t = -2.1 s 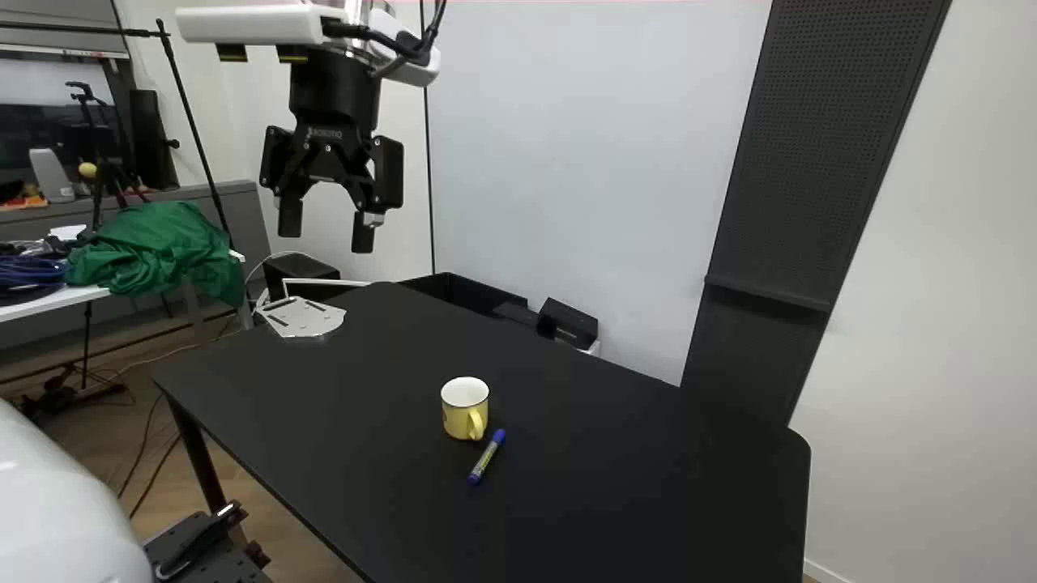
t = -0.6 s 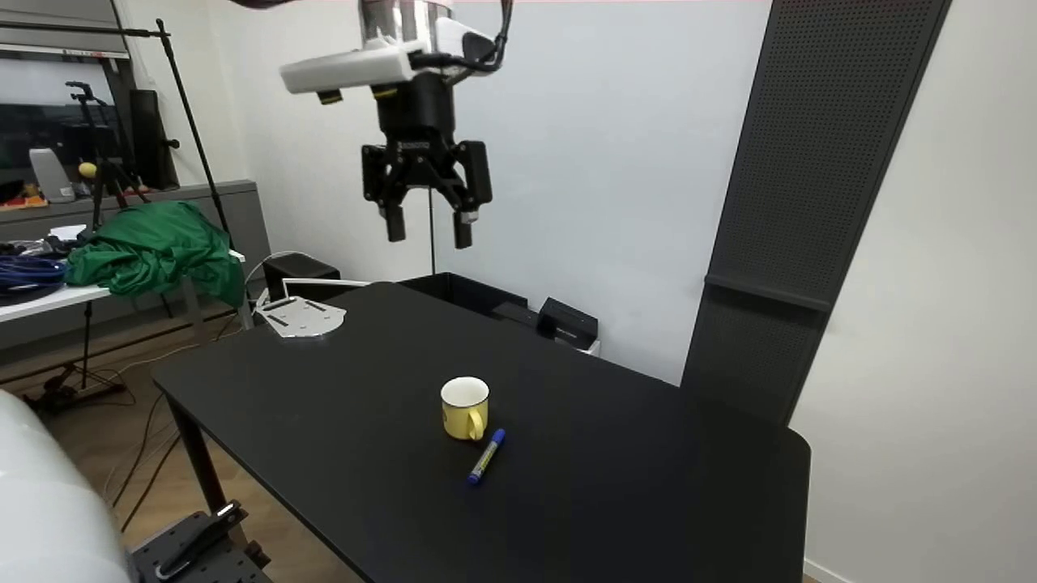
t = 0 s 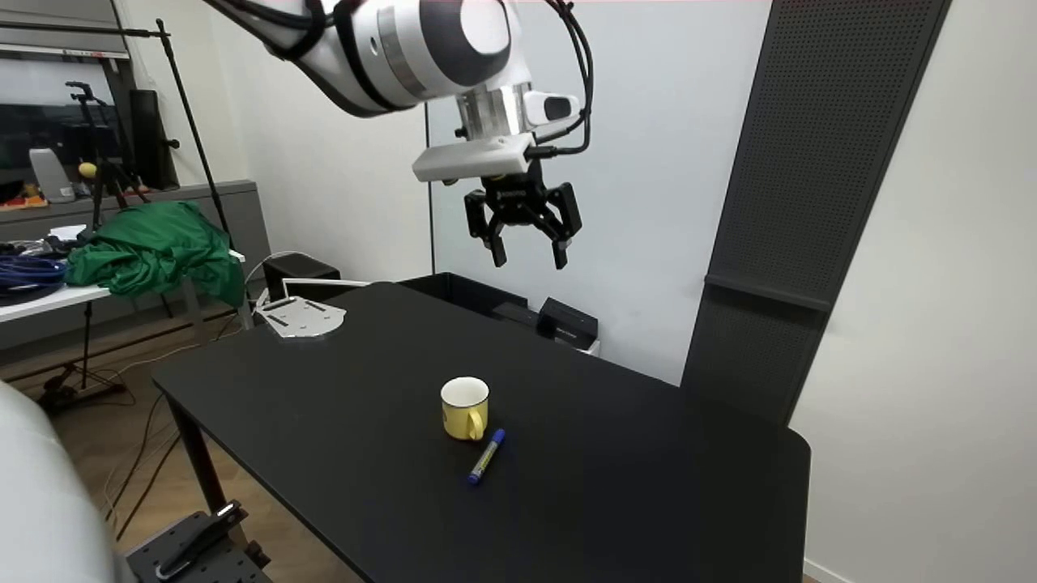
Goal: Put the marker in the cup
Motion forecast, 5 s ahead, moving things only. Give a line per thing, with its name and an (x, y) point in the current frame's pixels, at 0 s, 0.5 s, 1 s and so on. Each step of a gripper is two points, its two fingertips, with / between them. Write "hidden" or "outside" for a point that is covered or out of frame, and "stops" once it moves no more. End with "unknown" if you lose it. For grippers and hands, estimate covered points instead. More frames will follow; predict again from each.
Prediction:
gripper: (560, 264)/(504, 263) (559, 286)/(505, 282) (544, 318)/(493, 313) (509, 385)/(459, 374) (504, 396)/(453, 386) (520, 368)/(470, 365) (516, 415)/(468, 403) (519, 436)/(471, 422) (524, 442)/(476, 431) (524, 458)/(477, 448) (515, 454)/(475, 448)

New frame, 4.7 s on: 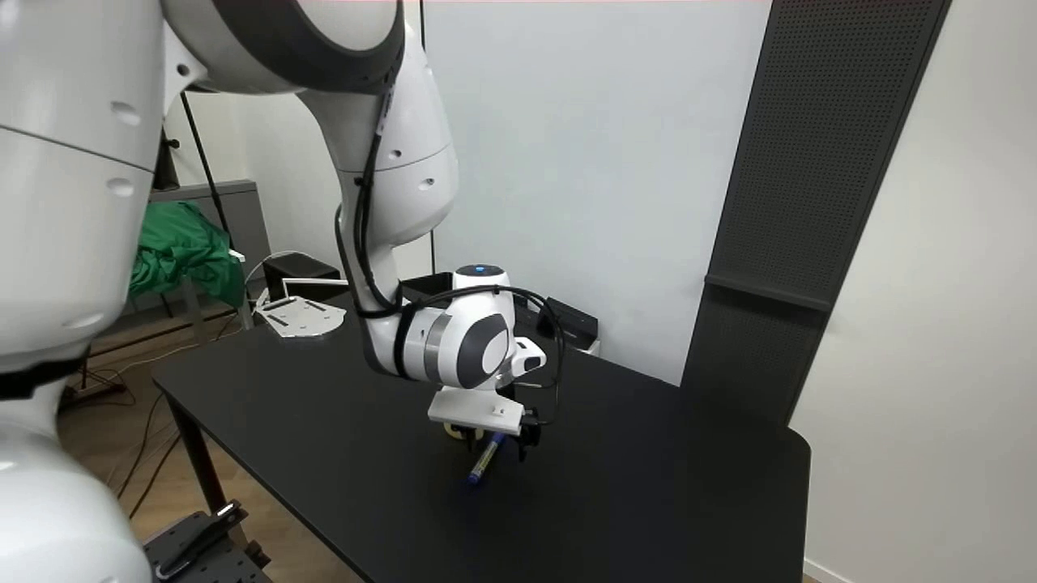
blue-capped marker: (486, 457) (486, 457) (493, 451) (500, 446) (488, 416) (457, 386) (433, 364) (432, 363) (443, 367) (453, 371) (454, 375)
gripper: (521, 456)/(475, 448) (511, 457)/(479, 452) (501, 459)/(490, 458) (508, 444)/(498, 443) (504, 412)/(493, 411) (456, 388)/(445, 385) (439, 366)/(428, 362) (439, 368)/(429, 364) (447, 374)/(437, 370) (460, 377)/(450, 372) (459, 381)/(450, 376)

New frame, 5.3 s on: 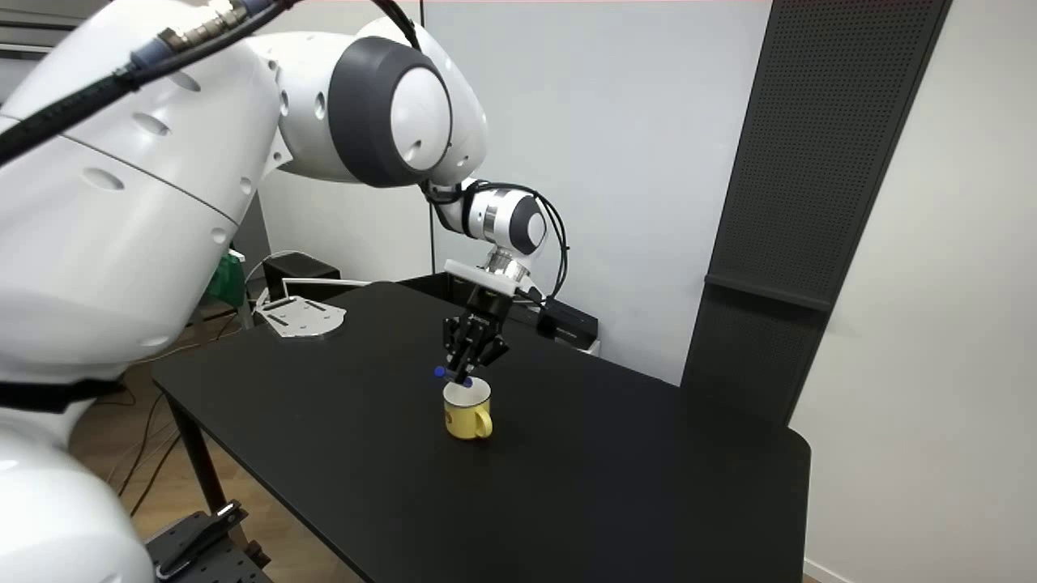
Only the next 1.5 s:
blue-capped marker: (452, 377) (454, 379) (456, 382) (462, 397)

